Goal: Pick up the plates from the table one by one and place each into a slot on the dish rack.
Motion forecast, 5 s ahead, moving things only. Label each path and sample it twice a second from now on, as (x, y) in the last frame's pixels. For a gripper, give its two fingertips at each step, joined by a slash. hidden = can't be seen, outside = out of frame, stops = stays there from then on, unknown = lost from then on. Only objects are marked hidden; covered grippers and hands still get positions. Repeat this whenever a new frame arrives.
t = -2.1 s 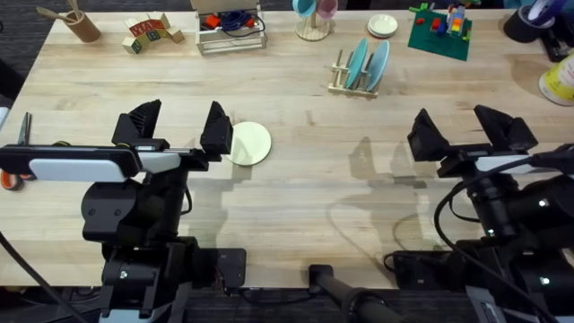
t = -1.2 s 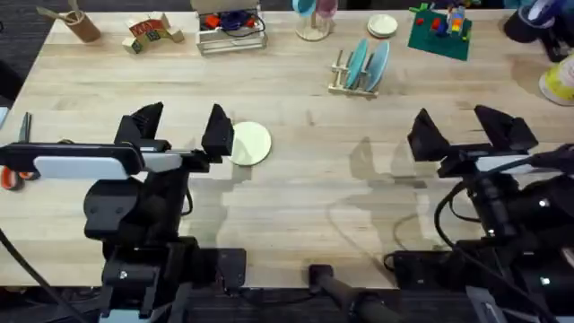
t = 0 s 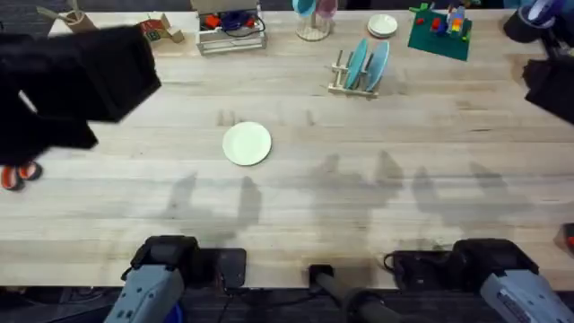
robot's left gripper: (30, 33)/(134, 35) (102, 55)/(180, 52) (117, 64)/(189, 59) (163, 68)/(163, 68) (185, 59)/(186, 59) (204, 81)/(204, 81) (221, 106)/(221, 106) (230, 122)/(230, 122) (231, 125)/(231, 125) (231, 131)/(231, 131) (236, 138)/(236, 138)
robot's right gripper: (538, 63)/outside (516, 58)/outside (515, 53)/outside stops

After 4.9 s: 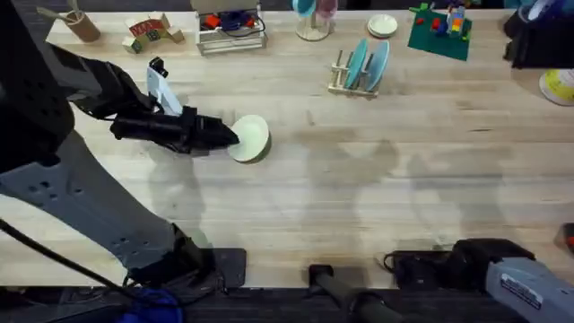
robot's right gripper: (516, 50)/outside (515, 53)/outside (473, 53)/(531, 58) (393, 74)/(427, 93) (340, 98)/(368, 116) (300, 113)/(330, 127) (267, 124)/(296, 136) (254, 124)/(283, 136) (248, 127)/(275, 139) (242, 125)/(266, 138) (244, 135)/(260, 143)

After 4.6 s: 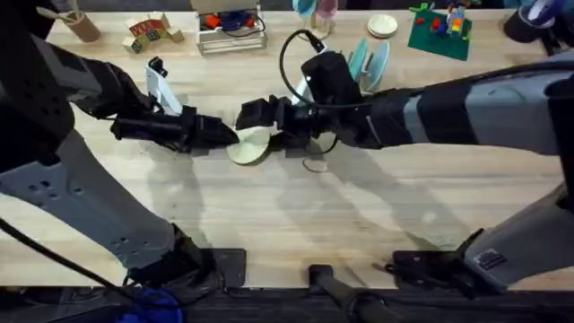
pale yellow plate: (248, 141) (247, 140) (246, 140) (246, 139) (245, 138) (271, 122) (309, 96) (358, 68) (398, 45) stops
robot's left gripper: (236, 137)/(236, 137) (236, 137)/(236, 137) (236, 137)/(236, 137) (236, 137)/(236, 137) (228, 134)/(228, 134) (204, 116)/(204, 116) (185, 118)/(185, 118) (156, 100)/(156, 100) (128, 91)/(128, 91) (139, 90)/(139, 90) (178, 77)/(178, 77)
robot's right gripper: (241, 126)/(265, 139) (248, 137)/(257, 141) (252, 138)/(254, 139) (252, 138)/(252, 138) (252, 136)/(252, 136) (273, 130)/(273, 130) (317, 92)/(317, 92) (383, 61)/(383, 61) (409, 45)/(409, 45) stops

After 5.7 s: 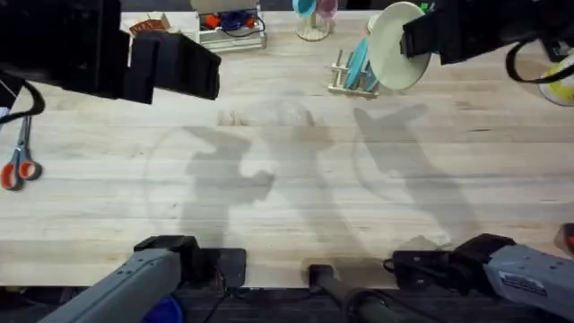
pale yellow plate: (400, 46) (400, 46) (406, 48) (412, 52) (403, 51) (400, 42) (407, 25) (399, 26) (385, 38) (381, 42) (380, 41)
robot's right gripper: (410, 46)/(410, 46) (411, 47)/(411, 47) (419, 49)/(419, 49) (430, 68)/(430, 68) (421, 46)/(421, 46) (409, 29)/(409, 29) (427, 16)/(427, 16) (411, 17)/(411, 17) (393, 33)/(393, 33) (392, 33)/(392, 33) (392, 28)/(392, 28)

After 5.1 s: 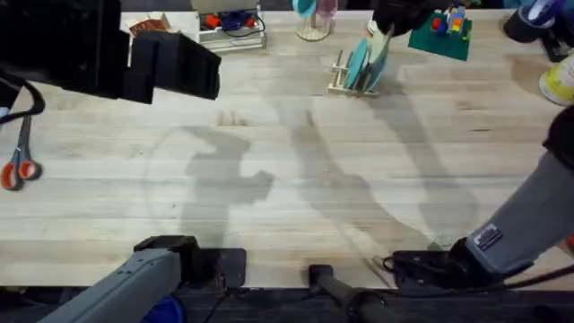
pale yellow plate: (380, 41) (377, 49) (374, 57) (371, 64) stops
robot's right gripper: (391, 30)/(391, 30) (382, 44)/(382, 44) (378, 50)/(378, 50) (375, 50)/(380, 50) (376, 50)/(379, 50) (382, 30)/(390, 31) (386, 28)/(395, 29) (377, 42)/(430, 40) (376, 37)/(430, 30) outside (450, 80)/(525, 72)

